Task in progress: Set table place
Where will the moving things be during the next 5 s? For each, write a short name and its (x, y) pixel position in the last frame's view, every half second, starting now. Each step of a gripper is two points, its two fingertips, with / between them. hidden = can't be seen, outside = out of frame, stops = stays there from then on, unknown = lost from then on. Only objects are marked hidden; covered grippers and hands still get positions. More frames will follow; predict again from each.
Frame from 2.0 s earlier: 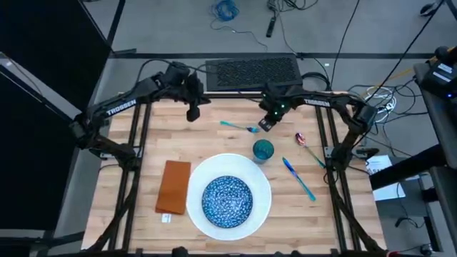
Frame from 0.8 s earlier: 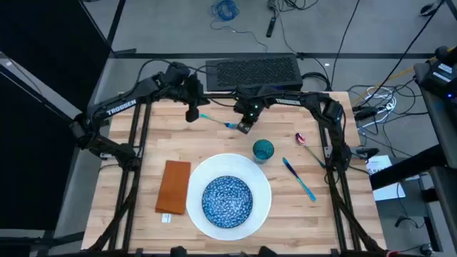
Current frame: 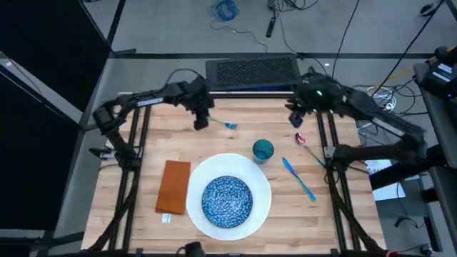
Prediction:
left gripper: (212, 116)/(208, 109) (221, 123)/(221, 111) (230, 126)/(233, 114) (216, 128)/(221, 117) (216, 126)/(220, 116) (216, 124)/(220, 116) (216, 122)/(219, 115) (216, 121)/(218, 116) stops

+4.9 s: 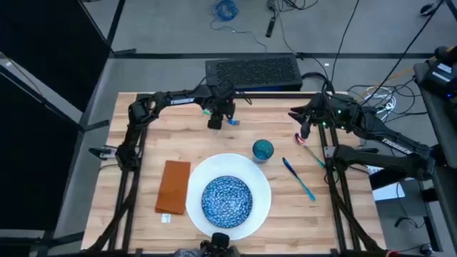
iridescent fork: (221, 117) (220, 117) (220, 117) (220, 118) (221, 117) (221, 118) (218, 116) (207, 121) (183, 146) (175, 166) (176, 171)
left gripper: (218, 119)/(221, 114) (218, 119)/(220, 113) (217, 120)/(219, 111) (215, 119)/(218, 111) (216, 119)/(218, 112) (216, 119)/(217, 113) (214, 118)/(216, 114) (205, 123)/(206, 119) (189, 139)/(188, 136) (177, 152)/(174, 149) (178, 162)/(171, 157)

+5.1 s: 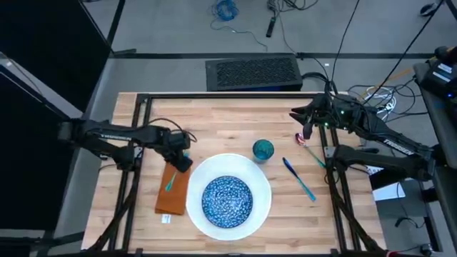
iridescent fork: (176, 171) (176, 171) (176, 171) (176, 171) (176, 171) (178, 170) (182, 167) (185, 166) stops
left gripper: (180, 163)/(171, 159) (181, 169)/(171, 163) (181, 172)/(171, 166) (181, 175)/(172, 170) (180, 174)/(174, 170) (180, 171)/(177, 167) (183, 168)/(180, 163) (186, 168)/(180, 161) (187, 170)/(182, 162) stops

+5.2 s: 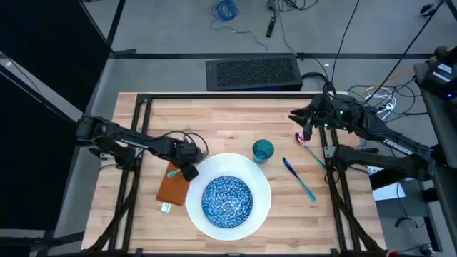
iridescent fork: (187, 166) (188, 166) (189, 166) (189, 166) (189, 166) (189, 166) (189, 166) (189, 159) (182, 165) (178, 172) (179, 174)
left gripper: (187, 168)/(184, 164) (187, 169)/(184, 165) (188, 169)/(184, 163) (192, 166)/(186, 158) (194, 163)/(188, 155) (195, 165)/(189, 157) (196, 164)/(193, 160) (199, 159)/(198, 155) (192, 159)/(190, 155) (186, 161)/(183, 158) (185, 164)/(182, 161)

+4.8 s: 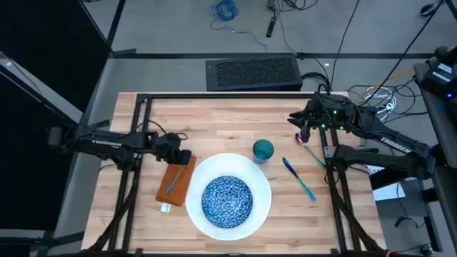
iridescent fork: (179, 173) (179, 175) (180, 176) (179, 176) (179, 176) (179, 176) (179, 179) (179, 188) (178, 199) (179, 203) (179, 203)
folded brown napkin: (176, 179) (176, 179) (176, 179) (176, 179) (175, 178) (175, 178) (176, 181) (176, 189) (175, 200) (175, 205) (175, 205)
left gripper: (186, 163)/(183, 160) (185, 165)/(182, 162) (185, 166)/(181, 163) (185, 165)/(180, 163) (183, 165)/(178, 162) (181, 168)/(175, 165) (177, 174)/(173, 171) (175, 182)/(172, 179) (172, 193)/(170, 190) stops

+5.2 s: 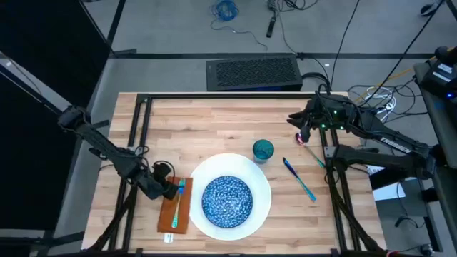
iridescent blue knife: (299, 179) (299, 179) (299, 179) (299, 179) (299, 179) (299, 179) (295, 182) (290, 186) (286, 188) stops
left gripper: (172, 196)/(169, 193) (178, 172)/(175, 168) (185, 148)/(182, 142) (190, 124)/(188, 116) (191, 121)/(189, 114) (192, 122)/(190, 115) stops
right gripper: (286, 121)/(288, 116) (295, 130)/(296, 124) (303, 140)/(304, 131) (308, 150)/(311, 140) (298, 171)/(307, 163) (293, 182)/(303, 176) (290, 185)/(298, 181) (287, 189)/(293, 186) (285, 191)/(290, 189) (285, 191)/(293, 187) (288, 193)/(296, 190)

